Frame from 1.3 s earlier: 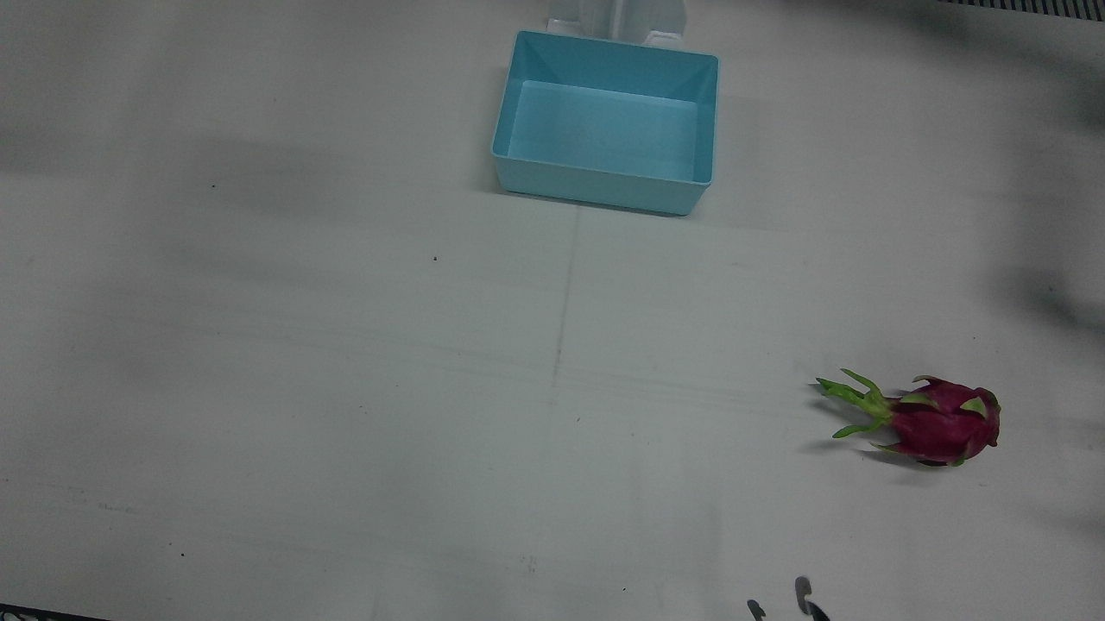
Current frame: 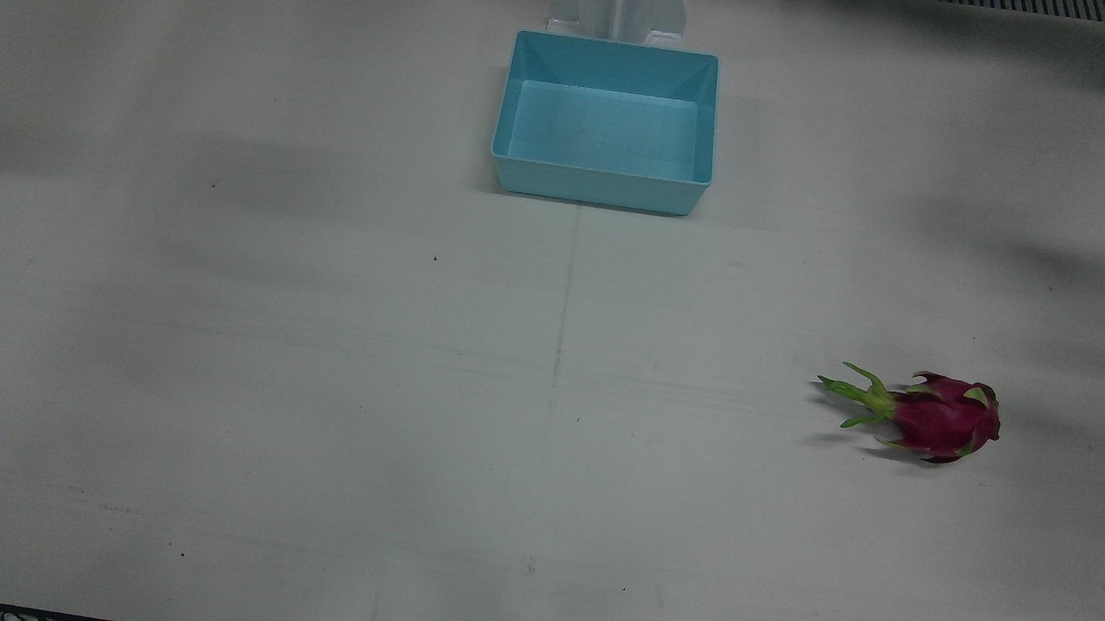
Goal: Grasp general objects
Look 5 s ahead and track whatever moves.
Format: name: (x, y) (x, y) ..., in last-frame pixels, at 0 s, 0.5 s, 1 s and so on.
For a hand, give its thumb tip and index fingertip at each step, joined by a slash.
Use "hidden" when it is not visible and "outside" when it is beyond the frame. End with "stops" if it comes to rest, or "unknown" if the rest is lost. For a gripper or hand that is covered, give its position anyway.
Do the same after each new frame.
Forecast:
robot hand: outside (1036, 314)/(1086, 476) (981, 322)/(1020, 479) (925, 338)/(957, 490) (923, 354)/(961, 506) (914, 350)/(951, 502) (904, 345)/(940, 497) (893, 345)/(930, 496) (883, 349)/(921, 496) (875, 348)/(919, 493) (876, 351)/(917, 476)

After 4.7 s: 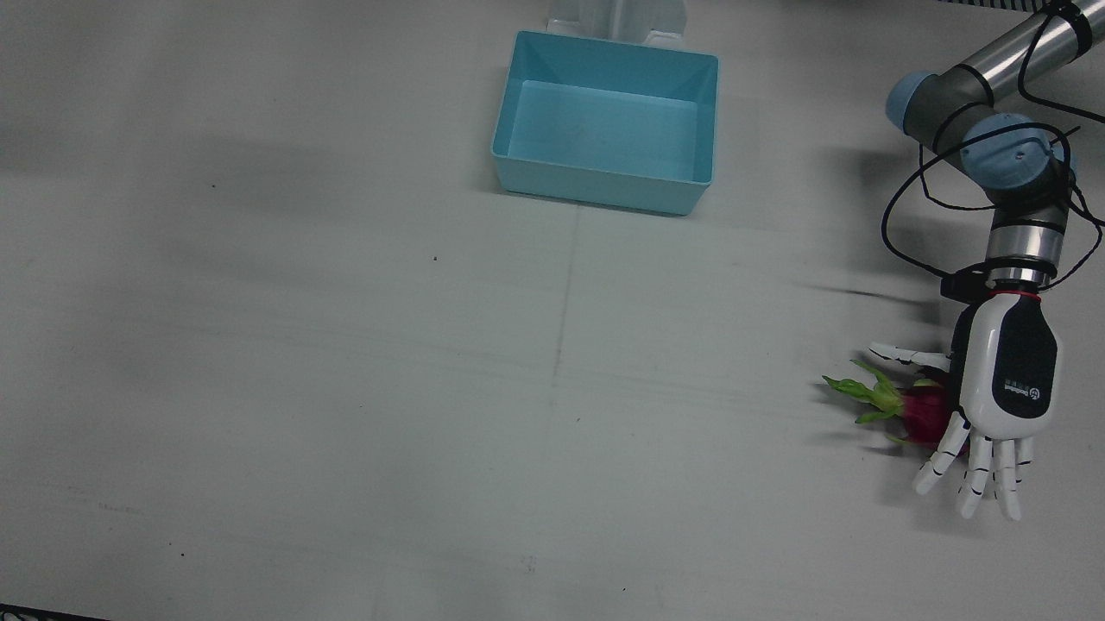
dragon fruit: (934, 411) (932, 406) (930, 401) (904, 380) (843, 334) (782, 288) (723, 236) (672, 172) (623, 104) (582, 53) (576, 67)
robot hand: (872, 347)/(920, 490) (879, 355)/(916, 466) (887, 363)/(911, 442) (868, 347)/(883, 411) (811, 297)/(820, 369) (754, 247)/(756, 328) (700, 195)/(684, 269) (656, 130)/(631, 202) (616, 63)/(583, 133) (585, 8)/(540, 78) (594, 5)/(518, 80)

